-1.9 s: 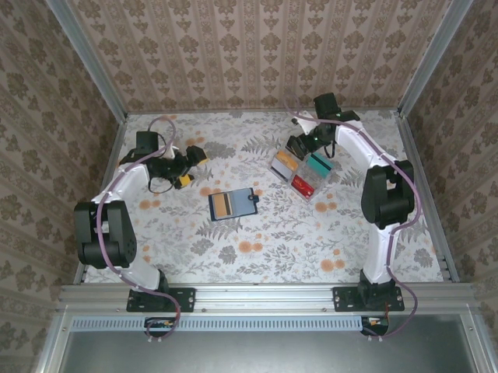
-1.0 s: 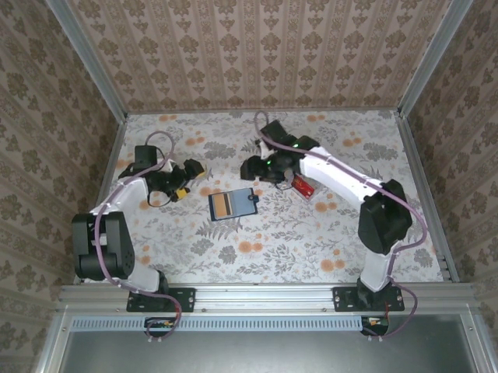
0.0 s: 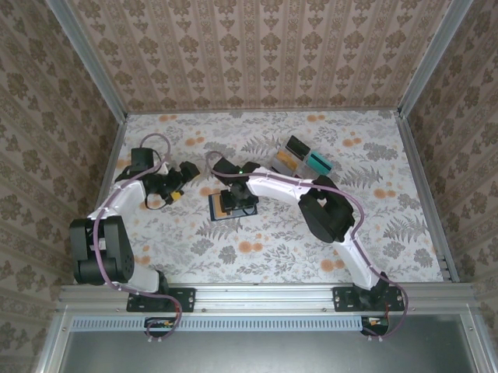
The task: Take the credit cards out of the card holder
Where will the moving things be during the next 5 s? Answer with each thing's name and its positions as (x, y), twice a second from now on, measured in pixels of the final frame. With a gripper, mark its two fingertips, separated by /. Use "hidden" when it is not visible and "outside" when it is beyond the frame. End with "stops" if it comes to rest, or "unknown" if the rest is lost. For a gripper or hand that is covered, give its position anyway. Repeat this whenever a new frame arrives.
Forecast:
robot's left gripper: (183, 192)/(198, 175) (191, 200)/(205, 182) (208, 199)/(215, 191) (215, 202)/(220, 196) (217, 204)/(221, 200) (216, 202)/(220, 198) (220, 198)/(223, 196) (220, 202)/(222, 200) stops
robot's right gripper: (228, 208)/(241, 206) (232, 207)/(241, 205) (234, 206)/(242, 205) (235, 206)/(242, 205) (237, 204)/(246, 204) (227, 197)/(234, 198) (238, 198)/(242, 199) (238, 202)/(242, 202) (235, 202)/(239, 203) (237, 203)/(238, 203) (242, 203)/(243, 203)

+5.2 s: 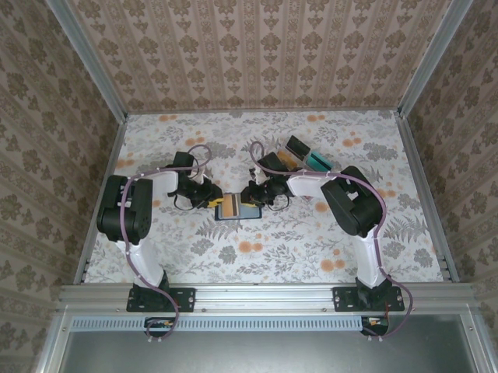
orange credit card: (230, 205) (230, 205) (230, 205) (230, 205) (229, 205) (230, 205) (234, 204) (235, 203) (235, 202) (235, 201) (248, 186)
robot's right gripper: (241, 202)/(244, 203) (231, 205)/(236, 207) (236, 209)/(241, 210) (237, 209)/(241, 210) (236, 210)/(239, 211) (239, 209)/(240, 209) (244, 211)/(244, 211) (241, 208)/(245, 210) (240, 207)/(244, 209) (242, 206)/(243, 206) (254, 193)/(254, 193)

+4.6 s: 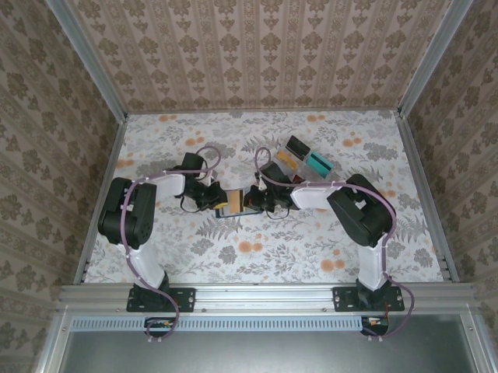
orange credit card: (236, 201) (251, 182) (255, 165) (247, 155) (245, 148) (244, 147) (255, 150) (269, 155) (282, 159) stops
robot's left gripper: (225, 205)/(227, 204) (222, 201)/(227, 198) (221, 171)/(231, 163) (241, 152)/(243, 149) (243, 141)/(243, 141) (241, 140)/(241, 140) (224, 160)/(233, 151) (200, 178)/(217, 166) stops
robot's right gripper: (245, 204)/(245, 204) (256, 188)/(256, 188) (265, 167)/(265, 167) (254, 159)/(254, 159) (251, 150)/(254, 152) (251, 149)/(251, 149) (268, 152)/(269, 152) (283, 149)/(283, 148) (288, 157)/(289, 157) (290, 159)/(290, 159) (289, 161)/(292, 158)

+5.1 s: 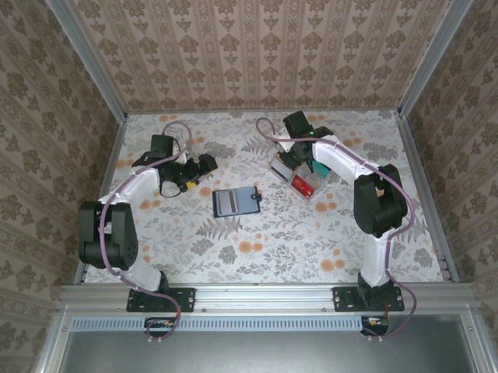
robot's left gripper: (199, 182)/(216, 169) (188, 189)/(206, 174) (175, 195)/(193, 178) (177, 195)/(194, 178) (193, 197)/(205, 185) (214, 203)/(221, 196) (219, 206)/(225, 201) (220, 202)/(224, 199) (220, 203)/(224, 199) (221, 202)/(226, 198) (224, 202)/(229, 198)
robot's right gripper: (289, 161)/(292, 158) (263, 163)/(278, 156) (226, 207)/(239, 202) (231, 207)/(244, 205) (235, 206)/(243, 205) (237, 205)/(243, 205) stops

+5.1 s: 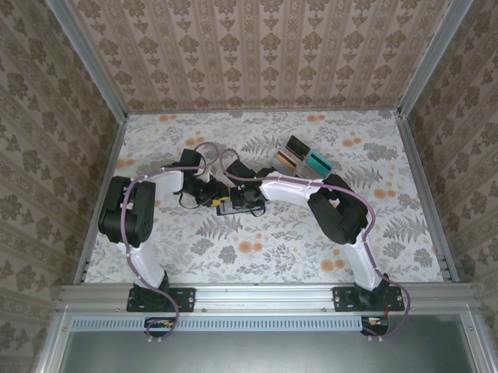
robot's left gripper: (224, 202)/(229, 198) (222, 202)/(228, 199) (223, 205)/(229, 202) (226, 203)/(226, 203) (222, 203)/(229, 199) (237, 190)/(248, 183) (221, 191)/(233, 182) (225, 197)/(230, 193) (229, 199)/(235, 195) stops
robot's right gripper: (240, 203)/(242, 203) (242, 203)/(242, 203) (241, 203)/(242, 203) (240, 202)/(245, 203) (241, 198)/(253, 201) (252, 192)/(267, 196) (243, 190)/(251, 191) (245, 196)/(250, 196) stops

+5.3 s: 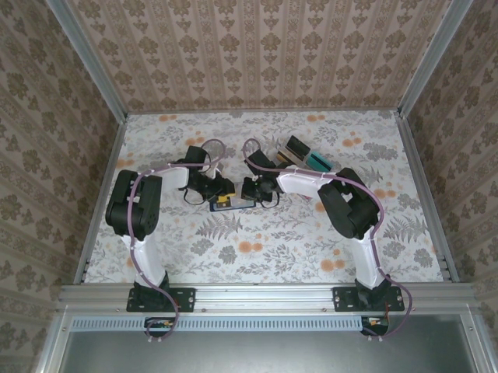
white credit card: (237, 194) (232, 193) (227, 191) (226, 181) (227, 165) (229, 152) (240, 153) (277, 152) (279, 156) (280, 160) (281, 165)
robot's left gripper: (230, 198)/(235, 195) (232, 196)/(233, 195) (229, 195)/(229, 195) (212, 185)/(212, 185) (219, 165)/(219, 165) (224, 155)/(224, 155) (214, 166)/(221, 158) (174, 177)/(199, 168) (170, 180)/(195, 172) stops
robot's right gripper: (245, 198)/(248, 198) (245, 198)/(248, 198) (246, 197)/(249, 198) (244, 194)/(252, 196) (237, 168)/(247, 175) (238, 154)/(240, 158) (246, 160)/(246, 160) (280, 155)/(280, 155) (282, 160)/(282, 160) (285, 166)/(285, 166) (287, 167)/(287, 167)

